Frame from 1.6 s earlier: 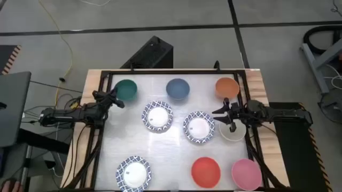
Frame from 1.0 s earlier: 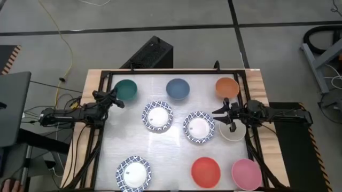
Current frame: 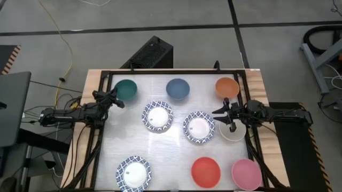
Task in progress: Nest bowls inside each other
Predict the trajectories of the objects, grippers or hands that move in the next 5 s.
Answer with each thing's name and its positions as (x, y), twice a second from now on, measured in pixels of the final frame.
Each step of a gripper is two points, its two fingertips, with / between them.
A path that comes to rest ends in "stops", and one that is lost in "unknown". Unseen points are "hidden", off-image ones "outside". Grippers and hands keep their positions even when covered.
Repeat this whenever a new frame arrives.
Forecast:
robot's left gripper: (117, 87)/(117, 87) (117, 87)/(117, 87) (117, 87)/(117, 87) (118, 88)/(118, 88) (120, 89)/(120, 89) (120, 89)/(120, 89) (125, 92)/(125, 92) (132, 101)/(132, 101) (132, 103)/(132, 104) (129, 106)/(128, 111) (128, 103)/(127, 108)
robot's right gripper: (212, 119)/(211, 114) (212, 119)/(211, 114) (212, 119)/(211, 114) (212, 119)/(211, 114) (212, 117)/(212, 111) (213, 115)/(212, 110) (213, 115)/(212, 110) (213, 115)/(212, 110) (213, 116)/(212, 111) (216, 112)/(215, 106) (207, 109)/(207, 104)

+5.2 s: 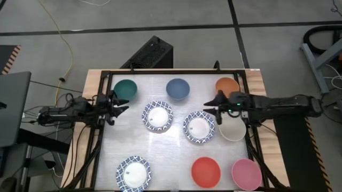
blue patterned paper bowl: (199, 127) (199, 127) (199, 127) (197, 128) (197, 128) (197, 127) (196, 126) (194, 124) (191, 121) (185, 119) (175, 113)
robot's right gripper: (202, 111)/(203, 105) (195, 115)/(197, 107) (197, 113)/(200, 106) (195, 113)/(197, 105) (195, 116)/(196, 108) (196, 118)/(198, 111) (196, 117)/(197, 112) (196, 114)/(196, 114) (191, 110)/(191, 110) (189, 106)/(189, 106) (179, 103)/(179, 103)

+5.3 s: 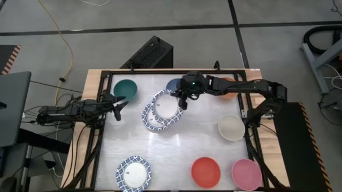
blue patterned paper bowl: (167, 107) (158, 107) (158, 110) (159, 111) (158, 112) (158, 113) (157, 114) (158, 118) stops
robot's right gripper: (170, 95)/(170, 95) (162, 97)/(162, 96) (162, 99)/(162, 99) (162, 101)/(163, 101) (163, 102)/(163, 101) (161, 104)/(161, 103) (160, 104)/(160, 104) (161, 106)/(161, 106) (162, 108)/(163, 107) stops

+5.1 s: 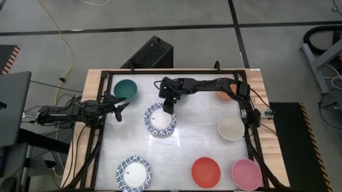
robot's left gripper: (127, 98)/(129, 103) (127, 98)/(129, 103) (127, 98)/(129, 103) (130, 105)/(131, 109) (130, 106)/(131, 110) (131, 112)/(131, 116) stops
robot's right gripper: (163, 109)/(164, 104) (159, 105)/(160, 100) (150, 130)/(148, 125) (148, 142)/(144, 137) (144, 151)/(139, 143) (141, 156)/(140, 147) (142, 156)/(143, 148) (142, 162)/(144, 154) (143, 165)/(144, 158) (145, 166)/(146, 160) (146, 161)/(146, 160)

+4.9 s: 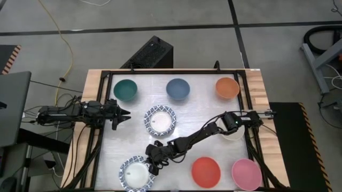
blue patterned paper bowl: (137, 174) (135, 171) (138, 170) (143, 149) (153, 127) (166, 112) (173, 103) (166, 113) (162, 115) (161, 119) (162, 119)
robot's left gripper: (130, 113)/(131, 117) (130, 114)/(130, 117) (130, 112)/(131, 116) (130, 111)/(131, 115) (130, 109)/(131, 113) (130, 111)/(131, 115) (131, 109)/(131, 113) (130, 105)/(131, 109) stops
robot's right gripper: (146, 162)/(146, 161) (146, 160)/(146, 160) (147, 156)/(147, 156) (152, 135)/(152, 135) (161, 116)/(161, 115) (173, 101)/(173, 101) (183, 97)/(183, 97) (176, 106)/(176, 106) (173, 107)/(173, 107) (171, 110)/(171, 110) (172, 111)/(172, 110)

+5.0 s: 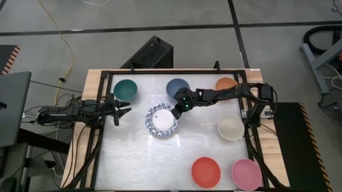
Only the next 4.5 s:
dark green bowl: (126, 90) (126, 90) (126, 90) (126, 90) (126, 90) (126, 90) (126, 90) (123, 90) (119, 90) (126, 91)
robot's left gripper: (130, 104)/(131, 108) (130, 104)/(131, 109) (130, 105)/(131, 109) (130, 106)/(131, 110) (130, 107)/(131, 111) (126, 99)/(129, 102) (128, 99)/(131, 103) (129, 97)/(131, 101) (128, 98)/(128, 99) (134, 100)/(134, 100)
robot's right gripper: (172, 111)/(172, 110) (171, 112)/(172, 111) (169, 112)/(171, 110) (169, 111)/(172, 109) (170, 109)/(172, 106) (172, 105)/(174, 102) (174, 105)/(177, 101) (174, 109)/(176, 104) (175, 112)/(177, 108) (175, 106)/(178, 102)

